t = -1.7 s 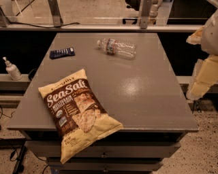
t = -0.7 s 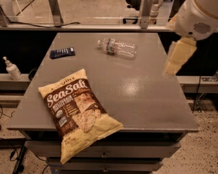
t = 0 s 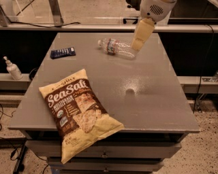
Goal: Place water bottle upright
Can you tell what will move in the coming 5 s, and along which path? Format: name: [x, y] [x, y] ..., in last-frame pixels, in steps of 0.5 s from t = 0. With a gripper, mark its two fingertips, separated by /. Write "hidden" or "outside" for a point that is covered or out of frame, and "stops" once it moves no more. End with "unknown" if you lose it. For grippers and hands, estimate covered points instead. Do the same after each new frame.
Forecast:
clear plastic water bottle: [118, 48] [118, 48] [118, 48] [118, 48] [118, 48] [118, 48] [118, 48] [118, 48] [118, 45] [119, 40] [124, 35]
robot gripper with yellow fingers: [134, 52]/[138, 25] [126, 52]/[131, 29] [119, 52]/[125, 33] [113, 52]/[120, 35] [109, 53]/[117, 36] [105, 53]/[114, 37] [105, 56]/[114, 40] [108, 56]/[114, 43] [109, 50]/[113, 40] [109, 43]/[112, 34] [114, 37]/[117, 30]

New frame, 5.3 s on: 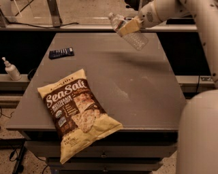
clear plastic water bottle: [129, 32] [132, 32] [135, 32] [142, 34] [148, 37] [152, 39] [155, 43] [157, 46] [159, 48] stops
robot gripper with yellow fingers: [119, 34]/[121, 27] [122, 33]/[124, 27] [125, 32]/[128, 26] [133, 34]/[136, 28] [140, 37]/[145, 31] [146, 39]/[152, 34] [150, 44]/[157, 39] [152, 47]/[159, 41] [154, 49]/[162, 43] [155, 50]/[163, 44] [157, 54]/[165, 44]

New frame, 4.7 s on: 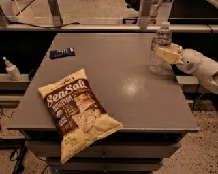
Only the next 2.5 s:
robot gripper with yellow fingers: [155, 50]/[163, 44] [157, 55]/[166, 45] [159, 61]/[169, 45] [162, 64]/[173, 46] [175, 61]/[188, 40] [188, 57]/[202, 34]

